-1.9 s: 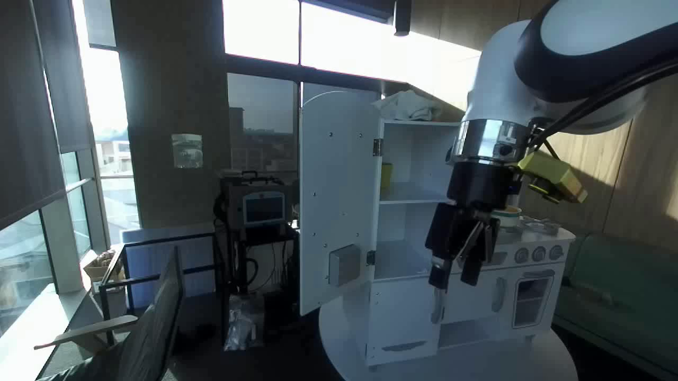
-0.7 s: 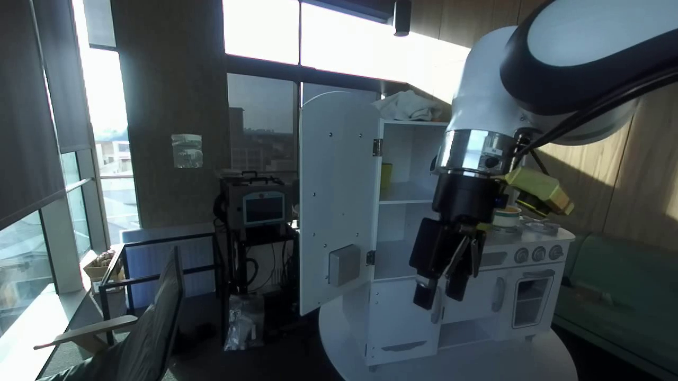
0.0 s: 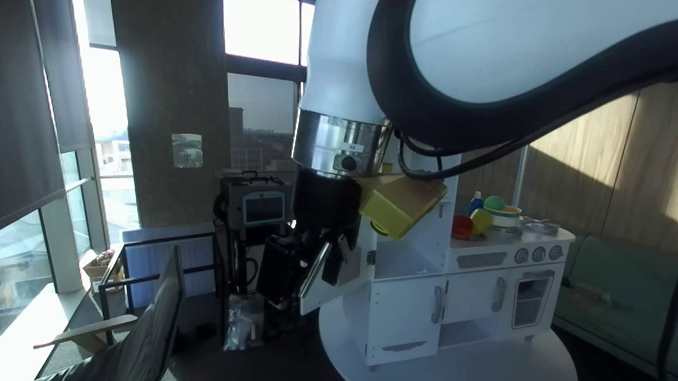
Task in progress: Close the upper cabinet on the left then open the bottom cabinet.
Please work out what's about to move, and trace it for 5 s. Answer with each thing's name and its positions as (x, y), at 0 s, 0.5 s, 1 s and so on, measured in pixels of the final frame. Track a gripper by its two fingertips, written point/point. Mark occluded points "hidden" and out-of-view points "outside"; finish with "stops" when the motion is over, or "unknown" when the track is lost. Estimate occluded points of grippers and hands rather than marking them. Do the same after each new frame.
tall white cabinet door with arched top: (339, 199) (339, 199) (341, 199) (342, 199) (342, 199) (345, 199) (349, 199) (367, 200) (416, 197) (425, 194) (424, 193)
gripper: (329, 281)/(286, 317) (288, 213)/(252, 244) (269, 164)/(237, 194) (272, 142)/(242, 169) (294, 132)/(264, 156) (304, 132)/(274, 155) (312, 132)/(280, 154) (344, 139)/(310, 161) (398, 164)/(366, 186) (440, 181)/(406, 198) (456, 209)/(421, 216)

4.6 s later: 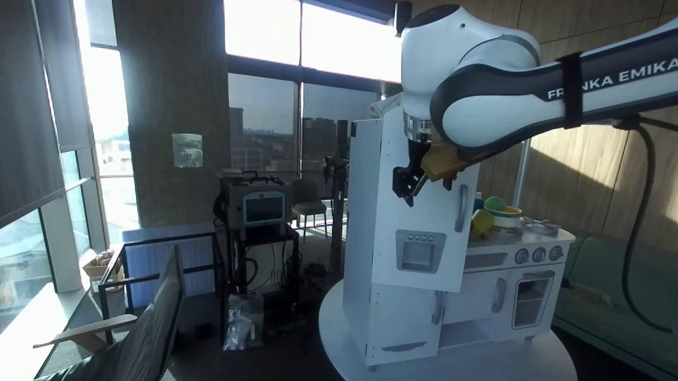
gripper: (445, 186)/(411, 202) (458, 217)/(422, 221) (471, 254)/(436, 252) (457, 284)/(422, 278) (453, 285)/(417, 280) (456, 296)/(421, 292) (469, 290)/(438, 294) (463, 298)/(438, 308) (462, 294)/(443, 307) (458, 314)/(442, 326) (459, 314)/(444, 326)

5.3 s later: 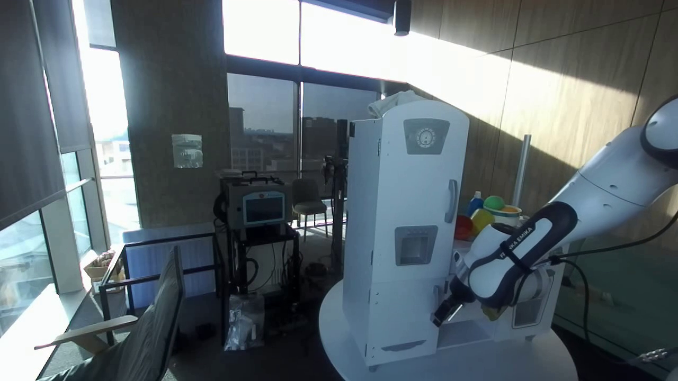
small white cabinet door with grey handle: (406, 321) (406, 321) (406, 321) (406, 321) (406, 321) (406, 321) (406, 321) (408, 323) (411, 324) (416, 328) (418, 330)
gripper: (450, 311)/(436, 324) (442, 300)/(428, 311) (442, 299)/(436, 303) (442, 299)/(439, 301) (443, 296)/(431, 303) (440, 297)/(435, 299) (441, 298)/(437, 299) (445, 301)/(441, 302) (449, 305)/(445, 306) (457, 312)/(452, 313) (468, 320)/(462, 322)

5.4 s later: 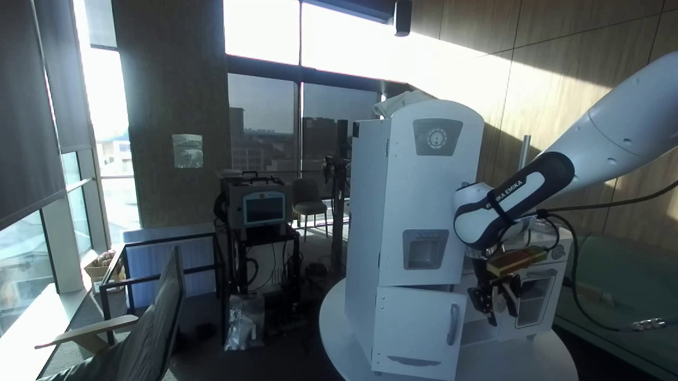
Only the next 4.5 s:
small white cabinet door with grey handle: (418, 332) (419, 333) (419, 334) (419, 335) (416, 342) (410, 348) (397, 352) (380, 353) (364, 352) (357, 349)
gripper: (513, 315)/(495, 324) (505, 289)/(477, 296) (490, 296)/(462, 300) (491, 301)/(463, 305) (489, 310)/(463, 319) (476, 318)/(454, 333) (455, 320)/(434, 336) (450, 313)/(428, 327) (460, 298)/(435, 306) (460, 295)/(432, 297)

